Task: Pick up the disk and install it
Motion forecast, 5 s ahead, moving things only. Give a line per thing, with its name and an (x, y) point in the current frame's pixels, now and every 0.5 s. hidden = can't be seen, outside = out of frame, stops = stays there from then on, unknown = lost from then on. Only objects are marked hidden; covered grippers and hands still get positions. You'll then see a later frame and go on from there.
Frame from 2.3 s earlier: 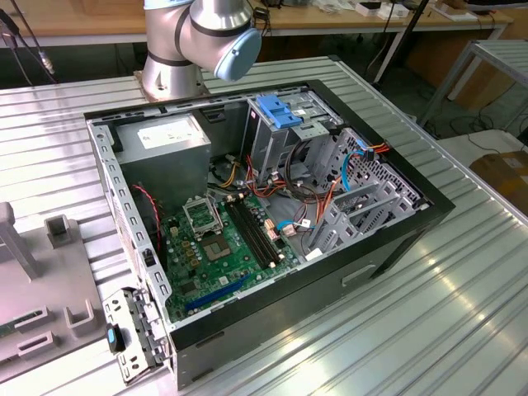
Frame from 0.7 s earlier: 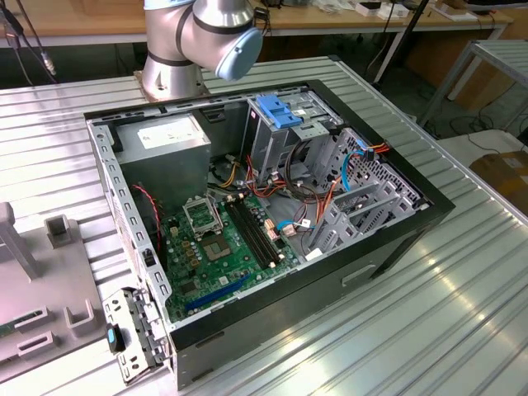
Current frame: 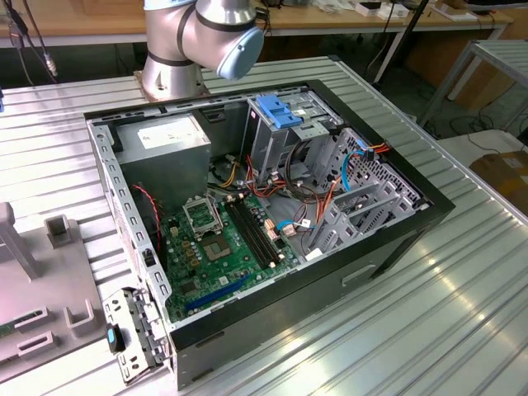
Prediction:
hard drive in blue caddy: (1, 100) (4, 90) (9, 78) (13, 63) (27, 58) (41, 54) (55, 50) (93, 47) (147, 45) (183, 44) (196, 43)

